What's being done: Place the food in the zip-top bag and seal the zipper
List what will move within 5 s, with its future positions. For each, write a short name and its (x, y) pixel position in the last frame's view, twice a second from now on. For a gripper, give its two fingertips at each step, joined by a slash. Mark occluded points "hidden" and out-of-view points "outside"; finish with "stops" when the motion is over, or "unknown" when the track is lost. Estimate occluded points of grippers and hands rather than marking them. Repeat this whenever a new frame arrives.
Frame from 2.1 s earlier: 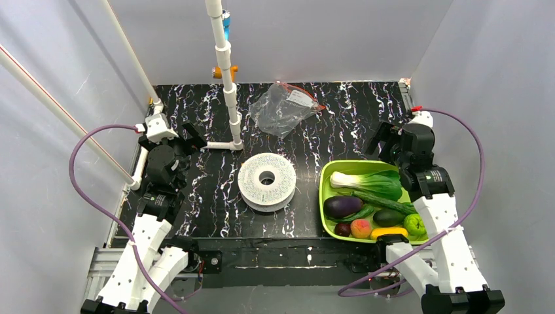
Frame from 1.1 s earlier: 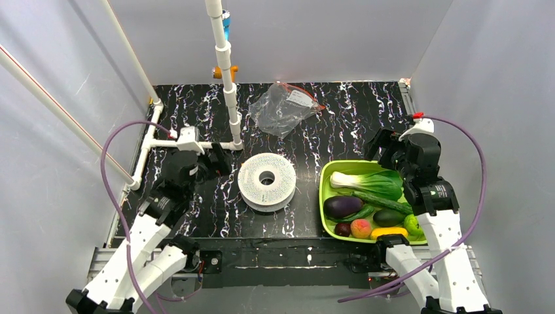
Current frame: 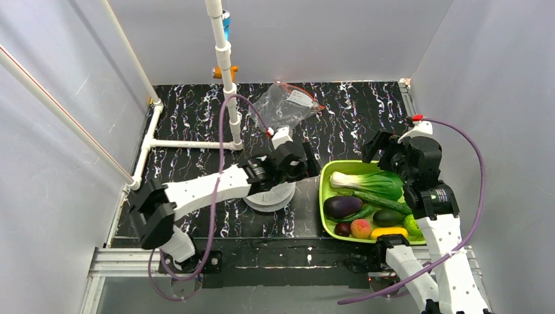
clear zip-top bag with red zipper: (284, 108) (284, 108) (284, 108) (284, 108) (284, 108) (284, 108) (284, 108) (285, 107) (282, 124) (275, 158) (270, 187)
white filament spool: (269, 181) (268, 181) (244, 185) (213, 191) (194, 196) (180, 199) stops
robot's left gripper: (294, 173)/(319, 167) (307, 169)/(333, 162) (278, 177)/(302, 168) (210, 173)/(235, 162) (221, 158)/(248, 157) (242, 123)/(267, 134) (238, 132)/(262, 148) (238, 132)/(263, 147) (237, 132)/(262, 146) (236, 136)/(262, 145) (254, 148)/(276, 158)
robot's right gripper: (363, 146)/(388, 151) (365, 147)/(390, 153) (365, 147)/(390, 153) (359, 147)/(383, 153) (335, 148)/(357, 153) (306, 112)/(328, 120) (293, 115)/(308, 129) (294, 124)/(294, 124) (286, 135)/(286, 135) (287, 191)/(287, 191) (285, 192)/(285, 192)

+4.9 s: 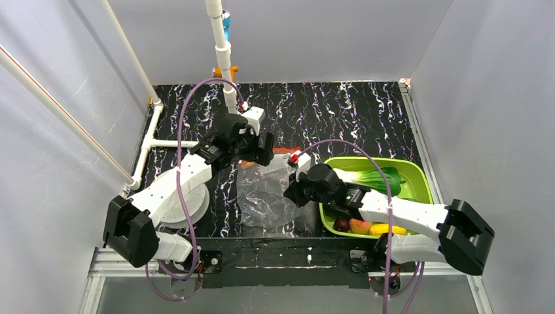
clear zip-top bag with red zipper: (270, 187) (275, 184) (277, 182) (275, 190) (273, 199) (273, 202) (272, 205) (274, 204) (277, 199) (273, 161) (259, 164)
robot's left gripper: (249, 147)/(273, 156) (278, 161)/(289, 169) (273, 159)/(283, 166) (267, 152)/(283, 170) (276, 163)/(287, 179) (275, 163)/(286, 178) (273, 159)/(284, 175) (283, 171)/(286, 178) (277, 166)/(285, 174) (236, 162)/(258, 146) (247, 167)/(252, 136)
robot's right gripper: (284, 193)/(284, 193) (288, 193)/(288, 193) (291, 189)/(291, 189) (284, 205)/(284, 205) (285, 201)/(285, 201) (285, 206)/(285, 206) (284, 207)/(284, 207) (289, 202)/(289, 202) (290, 198)/(290, 198) (291, 171)/(291, 171) (284, 166)/(284, 166)

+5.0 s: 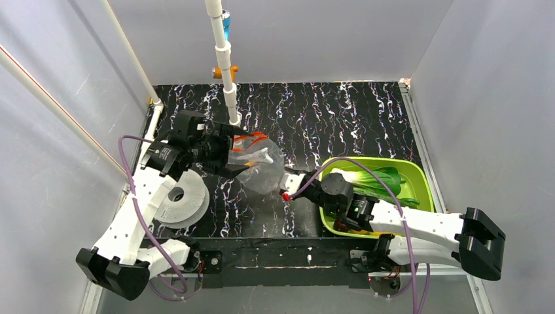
clear zip-top bag with red zipper: (258, 164) (259, 171) (259, 178) (266, 184) (265, 193) (265, 199) (265, 203) (267, 202) (273, 196) (270, 187) (260, 183)
robot's left gripper: (248, 166)/(251, 135) (236, 167)/(233, 146) (226, 172)/(227, 146) (230, 159)/(241, 166) (253, 173)/(260, 189) (247, 178)/(258, 189) (244, 180)/(256, 198) (246, 187)/(247, 188) (245, 172)/(247, 172) stops
robot's right gripper: (284, 167)/(284, 167) (281, 171)/(281, 171) (281, 171)/(281, 171) (281, 172)/(281, 172) (282, 176)/(282, 176) (282, 182)/(282, 182) (278, 184)/(278, 184) (278, 182)/(283, 173) (282, 175)/(302, 166) (306, 162)/(332, 156) (266, 192)/(279, 184)

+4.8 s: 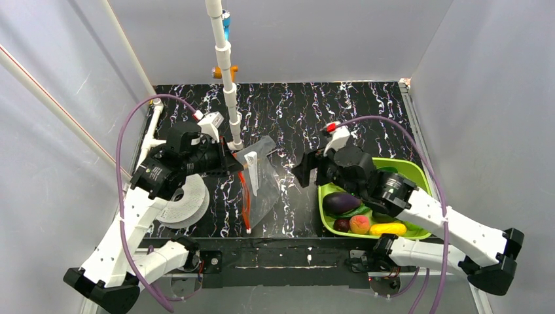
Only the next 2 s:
robot's left gripper: (242, 167)/(243, 167) (248, 171)/(249, 170) (248, 171)/(249, 171) (242, 174)/(253, 173) (242, 179)/(254, 192)
robot's right gripper: (292, 170)/(313, 162) (253, 201)/(258, 197) (249, 199)/(254, 195) (247, 194)/(247, 194) (246, 185)/(246, 185)

